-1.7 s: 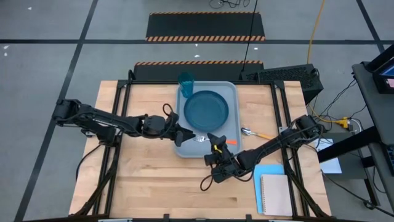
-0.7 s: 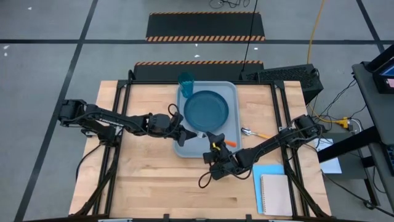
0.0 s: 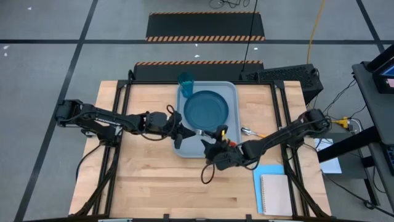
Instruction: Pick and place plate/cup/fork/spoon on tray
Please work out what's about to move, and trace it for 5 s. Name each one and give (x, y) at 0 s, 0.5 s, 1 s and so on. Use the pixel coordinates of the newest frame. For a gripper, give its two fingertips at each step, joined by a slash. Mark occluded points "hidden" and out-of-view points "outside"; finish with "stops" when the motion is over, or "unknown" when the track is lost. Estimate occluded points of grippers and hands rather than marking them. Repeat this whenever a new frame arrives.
robot's left gripper: (195, 133)/(195, 133) (194, 134)/(194, 134) (193, 134)/(193, 134) (193, 134)/(193, 134) (193, 132)/(193, 133) (193, 126)/(195, 134) (184, 120)/(186, 132) (181, 123)/(182, 132) stops

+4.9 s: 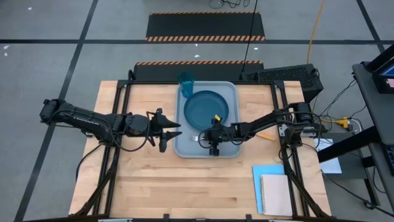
robot's right gripper: (203, 139)/(203, 138) (203, 138)/(203, 138) (204, 138)/(204, 137) (204, 140)/(205, 137) (220, 143)/(221, 141) (225, 141)/(225, 141) (223, 139)/(223, 139) (228, 137)/(228, 136) (226, 137)/(226, 137) (225, 137)/(225, 137) (233, 132)/(233, 132)

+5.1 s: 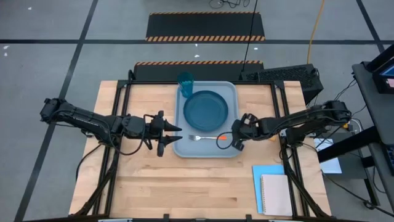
spoon with yellow-orange handle: (258, 134) hidden hidden hidden hidden hidden (241, 133) (230, 132) (220, 131) (211, 132) (206, 134)
robot's left gripper: (182, 130)/(182, 137) (182, 130)/(182, 137) (182, 130)/(182, 137) (182, 131)/(182, 138) (182, 131)/(182, 138) (182, 131)/(182, 138) (182, 128)/(183, 135) (181, 125)/(183, 132) (187, 126)/(188, 133) (188, 126)/(190, 137) (186, 133)/(187, 149)
robot's right gripper: (236, 131)/(236, 131) (249, 131)/(250, 130) (252, 133)/(256, 128) (253, 136)/(257, 130) (256, 136)/(257, 135) (250, 132)/(250, 132) (236, 130)/(236, 130) (228, 125)/(228, 125) (218, 126)/(218, 126) (208, 128)/(208, 128) (202, 134)/(202, 134)

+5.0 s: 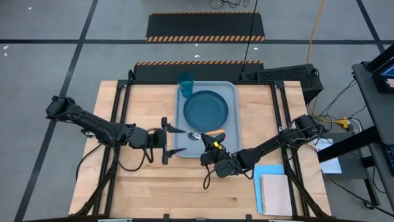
spoon with yellow-orange handle: (206, 134) (208, 131) (211, 128) (212, 127) (212, 128) (213, 132) (213, 132) (213, 131) (213, 129) (214, 127) (214, 126)
robot's left gripper: (186, 133)/(187, 149) (185, 122)/(190, 129) (190, 128)/(195, 133) (193, 127)/(197, 129) (195, 126)/(196, 127) (196, 126)/(196, 126) (197, 128)/(197, 128) (197, 127)/(197, 127) (196, 122)/(196, 122) stops
robot's right gripper: (202, 134)/(202, 134) (208, 127)/(208, 127) (207, 128)/(207, 128) (208, 126)/(208, 126) (207, 127)/(207, 127) (201, 130)/(202, 127) (201, 131)/(204, 126) (210, 135)/(212, 128) (210, 128)/(213, 123) (209, 125)/(211, 121) (209, 124)/(210, 121)

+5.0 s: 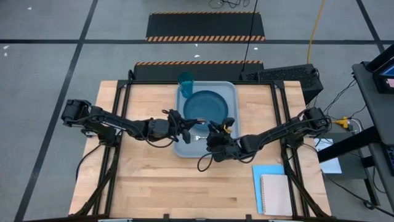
spoon with yellow-orange handle: (214, 126) (213, 126) (213, 126) (213, 126) (212, 129) (208, 138) (208, 143) (207, 145) stops
robot's left gripper: (196, 120)/(197, 120) (197, 120)/(197, 121) (197, 121)/(197, 122) (197, 123)/(198, 123) (194, 118)/(199, 128) (182, 118)/(184, 133) (179, 120)/(181, 136) (180, 123)/(181, 140) (180, 131)/(179, 141) (180, 136)/(179, 142) (180, 139)/(179, 141)
robot's right gripper: (209, 124)/(210, 121) (209, 124)/(210, 122) (209, 123)/(210, 122) (209, 124)/(209, 123) (208, 127)/(208, 126) (202, 139)/(202, 138) (203, 144)/(203, 143) (202, 145)/(203, 144) stops

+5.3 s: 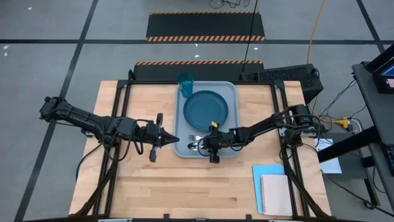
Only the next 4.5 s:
robot's left gripper: (179, 140)/(179, 140) (180, 140)/(179, 140) (180, 140)/(179, 140) (180, 140)/(179, 140) (180, 140)/(179, 140) (179, 144)/(179, 144) (176, 128)/(176, 129) (171, 124)/(171, 124) (171, 123)/(171, 124) (174, 129)/(174, 129)
robot's right gripper: (201, 148)/(201, 146) (201, 148)/(201, 146) (202, 147)/(202, 146) (201, 148)/(201, 145) (200, 146)/(200, 142) (202, 148)/(202, 144) (209, 148)/(208, 147) (219, 141)/(219, 141) (231, 137)/(231, 137) (239, 136)/(239, 136)

